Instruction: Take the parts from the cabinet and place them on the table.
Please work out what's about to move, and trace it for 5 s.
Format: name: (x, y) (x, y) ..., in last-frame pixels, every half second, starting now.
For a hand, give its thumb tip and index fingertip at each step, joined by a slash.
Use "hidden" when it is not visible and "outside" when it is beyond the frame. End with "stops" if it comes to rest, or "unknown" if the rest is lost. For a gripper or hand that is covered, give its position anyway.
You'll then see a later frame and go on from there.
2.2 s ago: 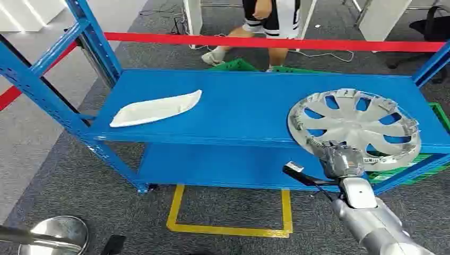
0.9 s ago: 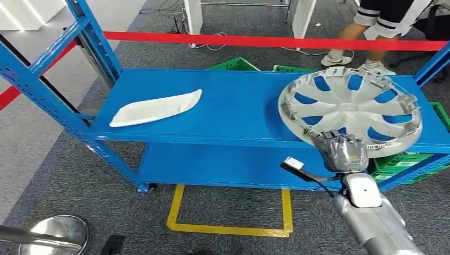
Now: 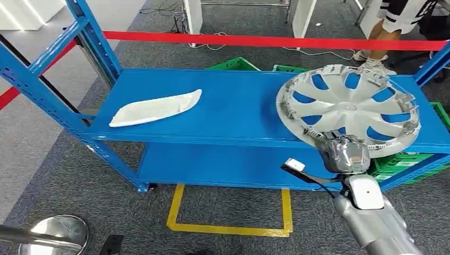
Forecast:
silver hubcap: (349, 111) (347, 114) (345, 120) (342, 120) (344, 121) (339, 123) (338, 123) (339, 123) stops
right robot hand: (316, 139)/(309, 132) (315, 143)/(309, 135) (314, 148)/(307, 140) (312, 149)/(305, 142) stops

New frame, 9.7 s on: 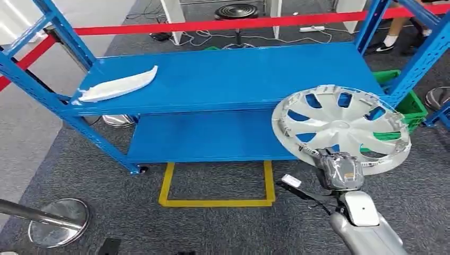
silver hubcap: (341, 130) (334, 131) (338, 132) (337, 136) (338, 142) (341, 148) (342, 150) (352, 147) (366, 149) (382, 155) (384, 160)
right robot hand: (313, 158)/(304, 150) (306, 159)/(298, 151) (310, 161)/(302, 152) (310, 165)/(302, 157) (312, 170)/(304, 162) (316, 175)/(307, 167) (315, 177)/(307, 168) (324, 176)/(315, 167) (337, 180)/(327, 170) (351, 188)/(341, 176) (353, 193)/(342, 181)

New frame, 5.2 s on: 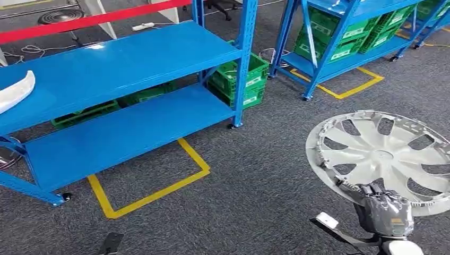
silver hubcap: (383, 162) (399, 164) (419, 168) (430, 175) (422, 179) (427, 180) (424, 179) (421, 178) (418, 176) (423, 178) (424, 180)
right robot hand: (352, 195)/(342, 183) (365, 195)/(354, 182) (380, 200)/(370, 187) (390, 209)/(380, 195) (386, 216)/(375, 204) (387, 215)/(377, 202) (386, 213)/(375, 201) (384, 212)/(373, 199) (382, 211)/(371, 198) (385, 211)/(375, 198) (386, 211)/(376, 198)

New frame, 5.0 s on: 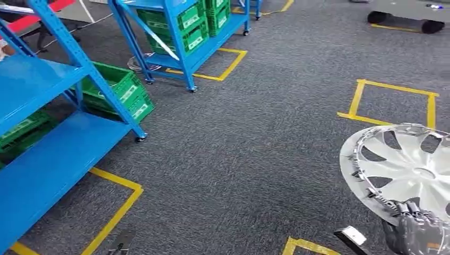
silver hubcap: (424, 180) (425, 182) (425, 180) (427, 179) (431, 178) (437, 175) (438, 175) (442, 176) (438, 174) (435, 173) (439, 176)
right robot hand: (386, 211)/(376, 198) (386, 214)/(375, 201) (387, 213)/(377, 201) (389, 213)/(379, 200) (393, 212)/(382, 199) (398, 210)/(388, 198) (399, 212)/(389, 199) (401, 213)/(390, 199) (398, 211)/(387, 198) stops

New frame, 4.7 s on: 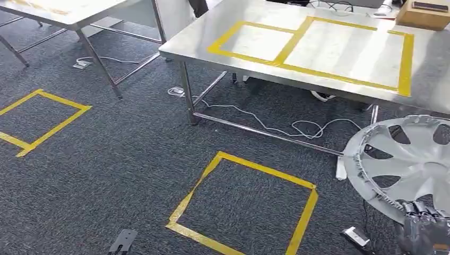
silver hubcap: (433, 173) (443, 179) (443, 180) (446, 185) (446, 185) (446, 185) (441, 186) (441, 186) (440, 184) (436, 182) (436, 184)
right robot hand: (393, 210)/(382, 196) (400, 211)/(390, 198) (401, 214)/(390, 201) (404, 217)/(393, 204) (403, 216)/(392, 203) (401, 215)/(391, 201) (398, 216)/(387, 202) (399, 215)/(388, 202) (397, 213)/(387, 200) (394, 212)/(383, 199) (393, 213)/(383, 200)

